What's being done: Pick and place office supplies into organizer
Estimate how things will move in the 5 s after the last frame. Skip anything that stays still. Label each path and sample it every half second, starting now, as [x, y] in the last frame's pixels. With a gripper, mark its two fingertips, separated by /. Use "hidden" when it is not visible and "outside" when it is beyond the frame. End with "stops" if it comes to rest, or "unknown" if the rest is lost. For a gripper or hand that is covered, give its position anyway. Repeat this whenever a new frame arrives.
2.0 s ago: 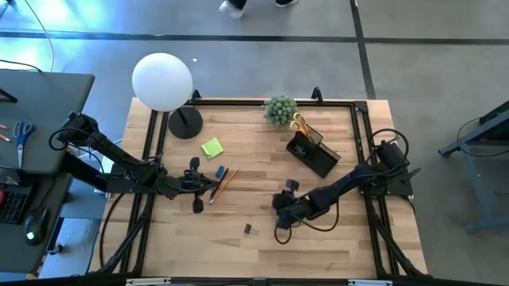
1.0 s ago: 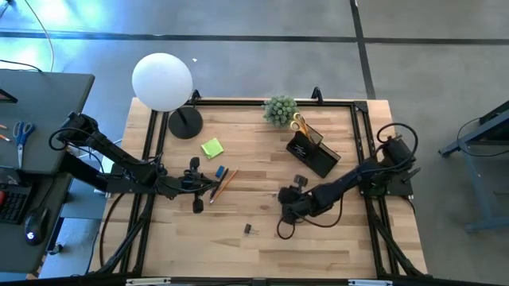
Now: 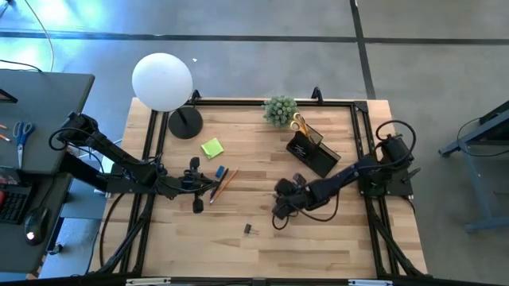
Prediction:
robot's right gripper: [274, 196]/[278, 191] [274, 196]/[277, 191] [276, 199]/[276, 192] [285, 196]/[284, 190] [288, 202]/[286, 195] [287, 199]/[287, 199] [289, 192]/[289, 192] [292, 195]/[292, 194] [291, 200]/[284, 194] stops

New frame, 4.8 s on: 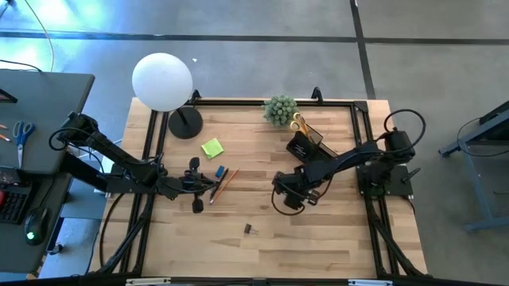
robot's left gripper: [220, 184]/[220, 184] [220, 184]/[220, 184] [220, 184]/[220, 184] [220, 184]/[220, 184] [220, 184]/[220, 184] [220, 184]/[220, 184] [220, 184]/[220, 184] [220, 185]/[220, 185] [221, 195]/[221, 195] [224, 213]/[222, 218] [241, 221]/[235, 234]
robot's right gripper: [292, 196]/[286, 193] [293, 197]/[287, 194] [291, 195]/[289, 194] [288, 171]/[286, 169] [297, 148]/[296, 145] [298, 147]/[298, 143] [291, 163]/[291, 156] [276, 194]/[276, 186] [266, 215]/[265, 208] [265, 229]/[264, 222] [265, 231]/[265, 224]

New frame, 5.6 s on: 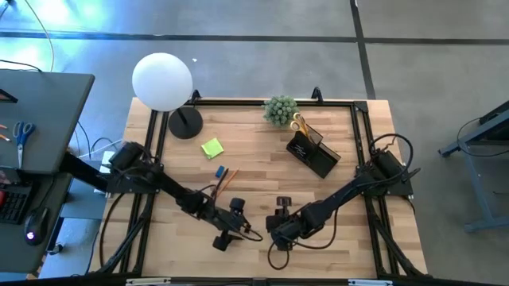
black binder clip: [251, 230] [252, 226] [253, 224] [254, 223] [256, 217] hidden hidden [276, 198] stops
robot's left gripper: [248, 225]/[243, 238] [251, 217]/[248, 228] [257, 208]/[256, 216] [249, 201]/[249, 206] [244, 202]/[244, 202] [243, 203]/[243, 204] [238, 211]/[238, 211] [228, 204]/[228, 204] [226, 207]/[225, 207] stops
robot's right gripper: [272, 227]/[272, 220] [271, 226]/[271, 219] [269, 227]/[269, 220] [255, 229]/[255, 221] [255, 224]/[254, 217] [275, 197]/[274, 191] [277, 199]/[278, 192] [276, 203]/[279, 197] [272, 202]/[279, 191] stops

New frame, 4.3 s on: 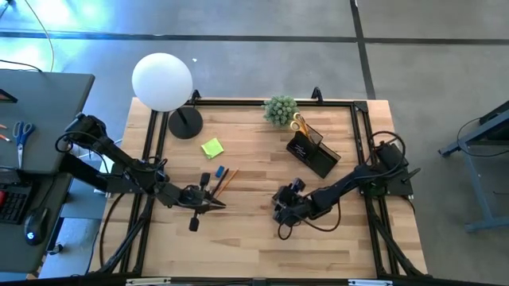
robot's left gripper: [226, 207]/[226, 208] [226, 207]/[226, 208] [226, 207]/[226, 208] [226, 207]/[226, 208] [226, 207]/[226, 208] [226, 207]/[226, 208] [226, 207]/[226, 208] [226, 204]/[226, 205] [225, 196]/[225, 196] [226, 198]/[226, 198] [223, 182]/[223, 182]
robot's right gripper: [271, 201]/[278, 190] [272, 200]/[277, 192] [274, 198]/[277, 191] [290, 161]/[294, 155] [295, 143]/[298, 136] [295, 142]/[299, 136] [295, 144]/[300, 136] [276, 161]/[281, 152] [255, 193]/[256, 183] [246, 188]/[244, 181] [245, 185]/[241, 179]

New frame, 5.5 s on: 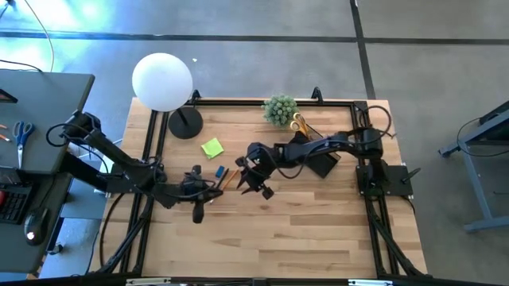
robot's right gripper: [241, 193]/[237, 189] [239, 195]/[235, 190] [231, 187]/[228, 182] [230, 188]/[227, 184] [234, 189]/[230, 185] [226, 189]/[223, 184] [226, 187]/[222, 183] [222, 187]/[219, 183] [223, 184]/[220, 180] [223, 186]/[221, 181] [238, 189]/[235, 185]

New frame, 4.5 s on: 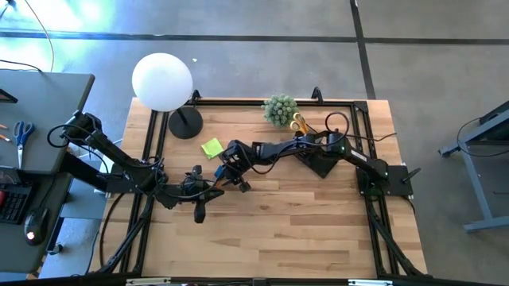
robot's left gripper: [224, 193]/[224, 193] [220, 193]/[220, 193] [209, 192]/[209, 192] [208, 194]/[210, 198] [209, 196]/[211, 200] [209, 197]/[211, 200] [209, 192]/[211, 195] [205, 191]/[209, 196] [205, 192]/[207, 195] [206, 194]/[207, 195] [214, 195]/[214, 195]
robot's right gripper: [223, 186]/[221, 181] [238, 189]/[235, 185] [253, 198]/[251, 194] [252, 193]/[249, 189] [250, 187]/[247, 182] [253, 187]/[250, 182] [252, 185]/[249, 180] [252, 185]/[249, 180] [252, 185]/[249, 180] [252, 184]/[249, 179] [259, 180]/[256, 175]

